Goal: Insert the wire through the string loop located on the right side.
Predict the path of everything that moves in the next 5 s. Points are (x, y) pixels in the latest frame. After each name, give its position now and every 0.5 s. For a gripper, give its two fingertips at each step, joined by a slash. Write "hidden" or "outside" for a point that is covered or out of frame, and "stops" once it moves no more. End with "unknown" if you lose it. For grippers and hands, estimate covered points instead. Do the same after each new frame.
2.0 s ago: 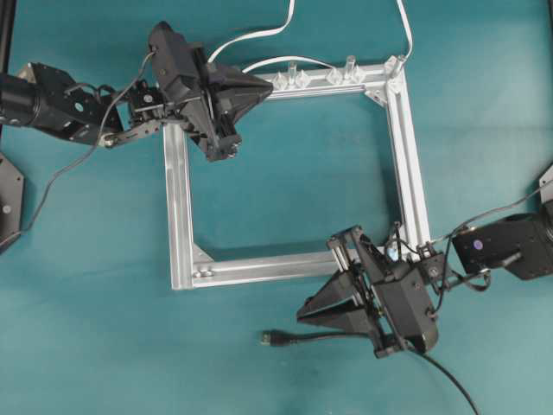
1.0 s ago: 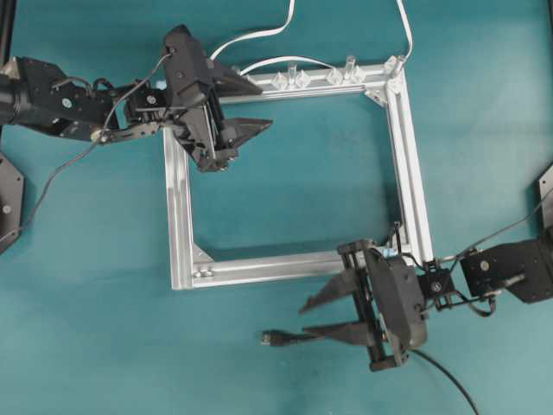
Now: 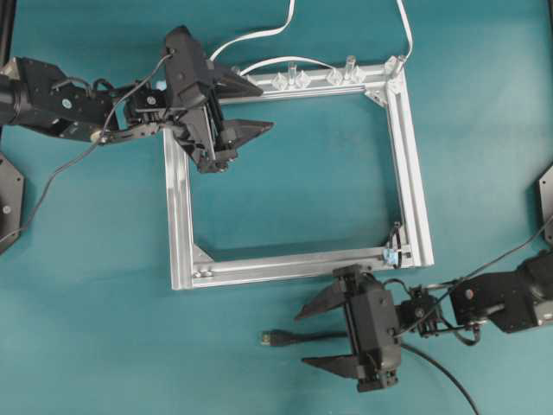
black USB cable: (377, 339) (377, 339) (377, 339) (377, 337) (376, 337) (389, 340) (399, 339) (416, 334) (470, 317) (477, 310) (488, 305)
robot's left gripper: (258, 89)/(271, 129) (257, 90)/(270, 130) (257, 91)/(270, 130) (257, 90)/(270, 130) (257, 98)/(269, 137) (258, 103)/(269, 143) (260, 105)/(271, 145) stops
robot's right gripper: (305, 368)/(297, 316) (301, 364)/(297, 318) (300, 360)/(297, 318) (299, 344)/(298, 333) (300, 344)/(300, 337) (307, 348)/(306, 340) (314, 354)/(312, 346) (319, 351)/(318, 344) (383, 332)/(381, 325) (437, 317)/(436, 310) (464, 310)/(462, 303)

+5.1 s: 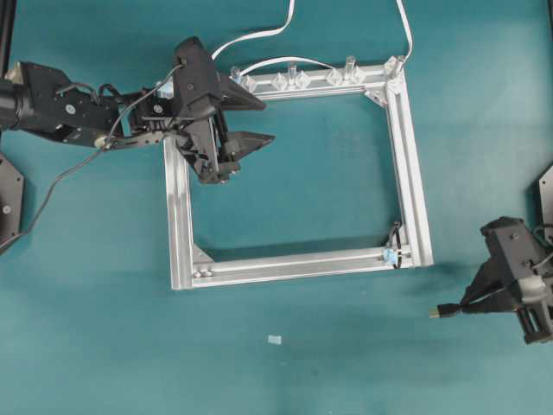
black USB cable: (491, 304) (487, 290) (482, 255) (484, 242) (483, 240) (483, 239) (483, 239) (483, 239) (482, 239) (481, 239) (487, 251)
robot's left gripper: (262, 102)/(274, 142) (262, 101)/(274, 141) (262, 101)/(274, 141) (262, 101)/(274, 142) (262, 101)/(274, 141) (262, 101)/(274, 141) (262, 101)/(274, 141) (268, 146)/(274, 188) (272, 183)/(273, 227) stops
robot's right gripper: (465, 310)/(463, 303) (457, 297)/(456, 290) (446, 261)/(445, 254) (446, 245)/(445, 238) (445, 244)/(444, 237) (445, 244)/(444, 237) (445, 244)/(444, 237) (445, 244)/(444, 237) (443, 244)/(442, 237) (440, 243)/(439, 236) (424, 251)/(423, 244)

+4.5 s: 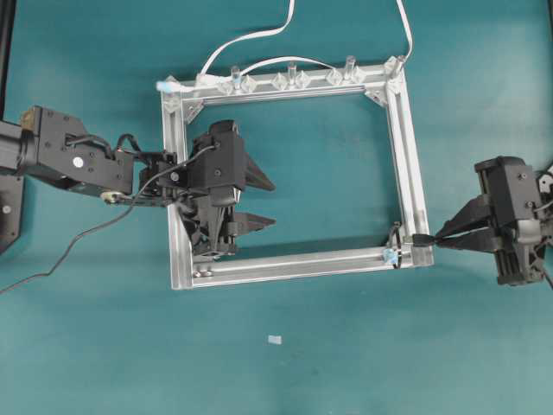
black USB cable: (481, 239) (487, 251) (493, 263) (496, 268) stops
robot's left gripper: (271, 184)/(273, 227) (272, 184)/(273, 227) (272, 184)/(273, 227) (272, 184)/(273, 227) (275, 220)/(272, 265) (280, 231)/(277, 276) (339, 242)/(338, 287) (361, 231)/(362, 275) (383, 237)/(384, 281) (382, 248)/(383, 266) (382, 248)/(383, 265)
robot's right gripper: (440, 243)/(439, 236) (424, 251)/(423, 244) (404, 255)/(403, 248) (399, 257)/(398, 250) (398, 256)/(397, 249) (398, 256)/(397, 249) (396, 255)/(396, 248) (395, 255)/(394, 247) (395, 255)/(394, 248) (393, 255)/(392, 247) (397, 255)/(396, 245)

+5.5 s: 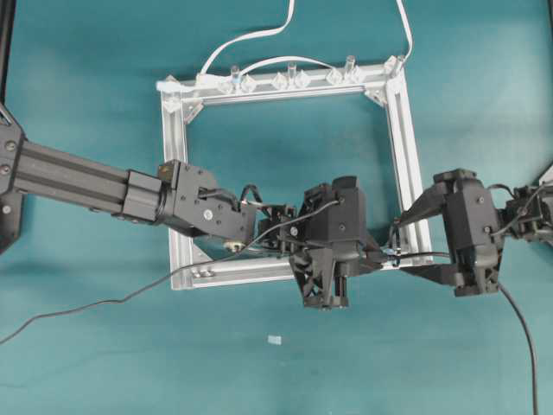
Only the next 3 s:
black USB cable: (488, 272) (471, 272) (429, 268) (387, 261) (372, 251) (357, 244) (347, 241)
robot's left gripper: (380, 251)/(381, 269) (367, 251)/(368, 269) (312, 248)/(311, 266) (248, 258)/(248, 276) (197, 258)/(197, 275) (152, 257)/(151, 275) (139, 255)/(138, 273)

